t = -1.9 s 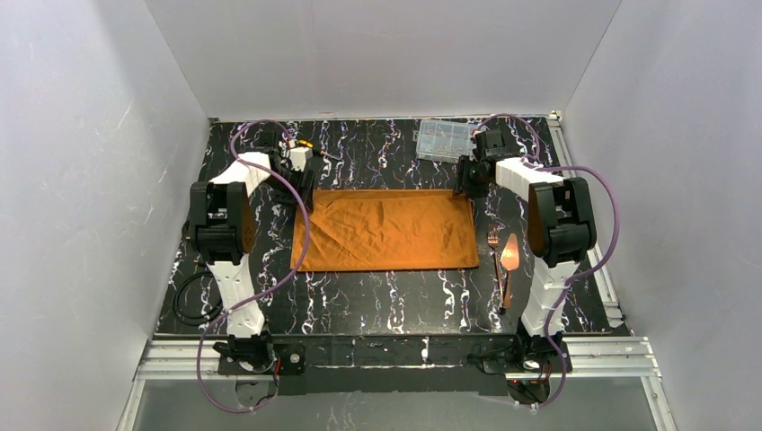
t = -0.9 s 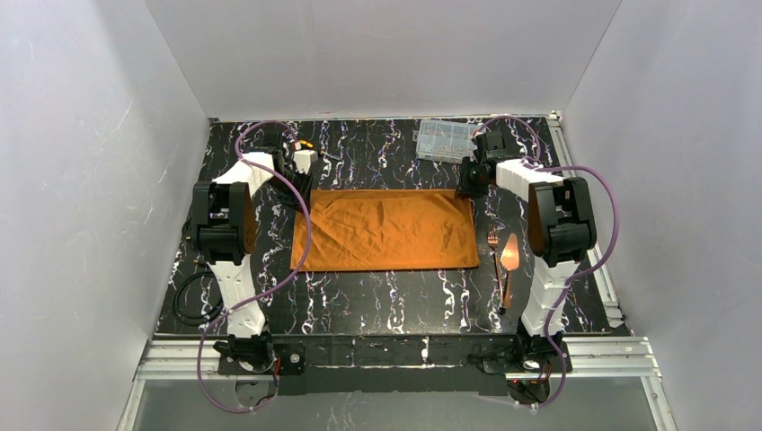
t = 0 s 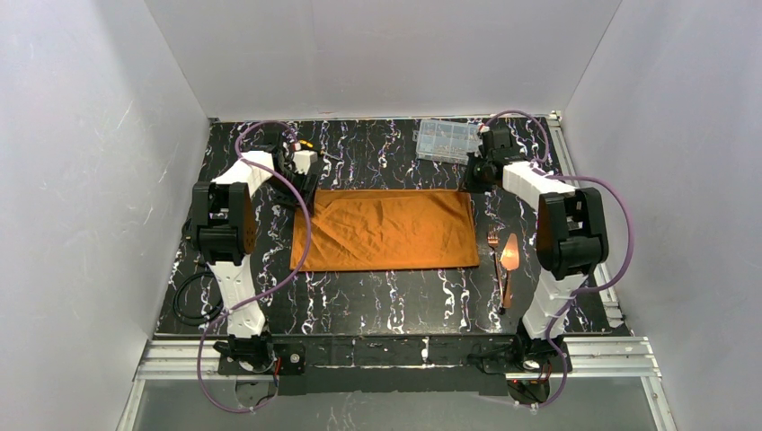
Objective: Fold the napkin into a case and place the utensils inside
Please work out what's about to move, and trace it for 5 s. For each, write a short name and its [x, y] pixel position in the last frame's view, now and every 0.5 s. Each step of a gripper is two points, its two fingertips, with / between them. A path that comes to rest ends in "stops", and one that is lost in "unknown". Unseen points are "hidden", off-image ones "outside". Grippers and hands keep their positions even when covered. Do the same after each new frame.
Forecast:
left gripper: [300, 211]/[311, 214] [300, 207]/[313, 211] [301, 206]/[311, 209] [302, 204]/[308, 205] [302, 199]/[305, 200] [302, 200]/[307, 202] [305, 219]/[312, 221] [307, 231]/[316, 234] [311, 228]/[317, 230] [336, 238]/[341, 238] [354, 251]/[357, 251]
right gripper: [464, 191]/[468, 193] [469, 191]/[473, 193] [469, 191]/[473, 193] [469, 191]/[473, 193] [470, 188]/[474, 190] [469, 187]/[474, 189] [468, 186]/[475, 188] [466, 182]/[479, 186] [456, 220]/[467, 223] [432, 239]/[438, 239] [419, 249]/[425, 249]

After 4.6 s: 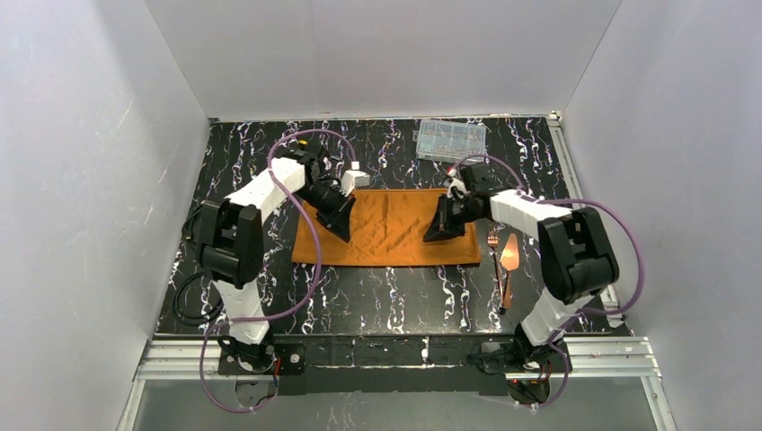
left gripper: [345, 242]/[349, 242] [357, 254]/[360, 254] [368, 266]/[372, 266] [352, 270]/[356, 270] [318, 269]/[323, 269] [294, 269]/[299, 269] [303, 265]/[308, 265] [312, 261]/[317, 262] [313, 248]/[318, 248] [318, 234]/[323, 234] [314, 247]/[318, 247]
right gripper: [424, 240]/[430, 240] [417, 253]/[423, 253] [411, 265]/[416, 265] [410, 270]/[415, 270] [411, 270]/[416, 270] [411, 270]/[416, 270] [411, 268]/[416, 268] [410, 256]/[420, 258] [425, 235]/[448, 243] [453, 245]/[469, 250] [435, 257]/[440, 258]

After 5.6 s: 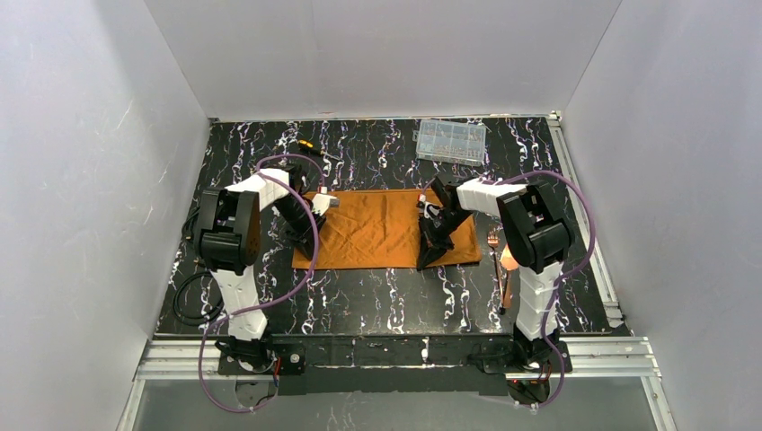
left gripper: [308, 260]/[313, 260] [308, 260]/[313, 260] [308, 260]/[313, 260] [308, 260]/[313, 260] [308, 260]/[313, 260] [308, 260]/[313, 260] [308, 256]/[313, 256] [307, 249]/[312, 250] [306, 242]/[312, 244] stops
right gripper: [417, 269]/[421, 269] [426, 270]/[431, 270] [448, 268]/[452, 268] [459, 261]/[464, 262] [462, 256]/[466, 257] [468, 260]/[473, 261] [471, 244]/[478, 247] [468, 215]/[478, 220] [467, 198]/[476, 204] [470, 215]/[493, 228] [464, 257]/[481, 272]

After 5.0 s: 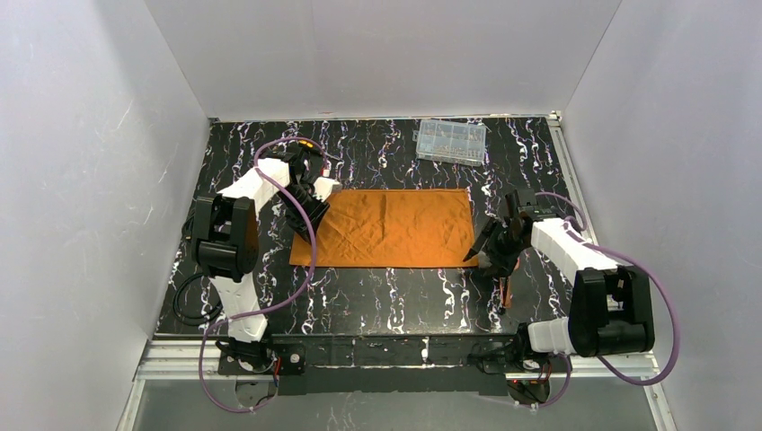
orange cloth napkin: [386, 229] [386, 229] [386, 228] [386, 228] [377, 228] [366, 229] [356, 229] [349, 229] [347, 229] [343, 229] [341, 229]
left gripper: [305, 239]/[311, 242] [304, 240]/[310, 243] [302, 241]/[308, 243] [298, 245]/[303, 247] [298, 248]/[302, 249] [293, 245]/[298, 246] [290, 246]/[295, 247] [289, 246]/[294, 248] [288, 248]/[292, 249] stops
right gripper: [463, 261]/[480, 275] [464, 263]/[477, 273] [469, 261]/[475, 266] [476, 247]/[480, 251] [444, 228]/[448, 230] [395, 227]/[400, 229] [357, 228]/[362, 229] [334, 228]/[339, 229] [321, 230]/[325, 232] [307, 233]/[312, 234] [301, 239]/[308, 240]

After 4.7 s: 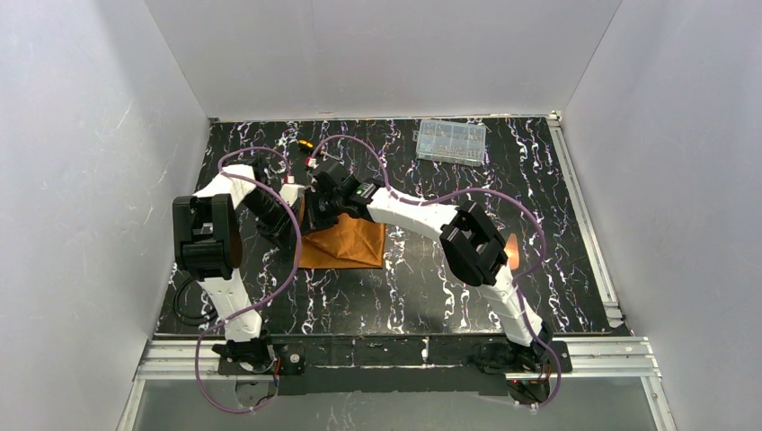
left gripper: [287, 249]/[292, 250] [280, 246]/[285, 247] [276, 243]/[281, 243] [284, 238]/[290, 239] [288, 247]/[293, 248] [288, 250]/[293, 251] [282, 242]/[287, 243] [287, 254]/[291, 255] [254, 230]/[260, 229] [241, 233]/[247, 232] [259, 239]/[265, 238]
right gripper: [302, 233]/[307, 235] [299, 244]/[309, 245] [303, 242]/[319, 244] [340, 189]/[362, 193] [361, 216]/[381, 218] [374, 243]/[389, 244] [374, 268]/[383, 270] [369, 272]/[377, 275] [298, 266]/[306, 268] [290, 269]/[297, 271] [324, 246]/[329, 249]

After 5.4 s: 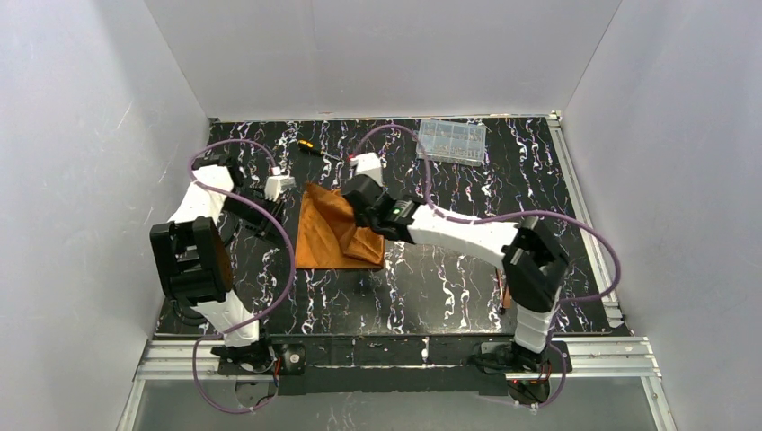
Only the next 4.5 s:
orange cloth napkin: [339, 230] [357, 229] [362, 231] [350, 230] [354, 229] [358, 228] [361, 227] [355, 228] [348, 228] [344, 229]
left gripper: [277, 244]/[283, 244] [294, 248]/[298, 249] [295, 251]/[300, 252] [289, 245]/[294, 246] [287, 243]/[291, 244] [286, 243]/[291, 244] [285, 243]/[290, 244] [280, 245]/[286, 246] [276, 247]/[281, 247] [273, 248]/[279, 248]
right gripper: [356, 225]/[361, 227] [419, 228]/[422, 232] [424, 237]/[428, 240] [360, 240]/[365, 242] [363, 232]/[369, 234] [372, 225]/[378, 227] [376, 221]/[382, 223] [351, 235]/[357, 237] [327, 248]/[333, 250] [311, 257]/[317, 258]

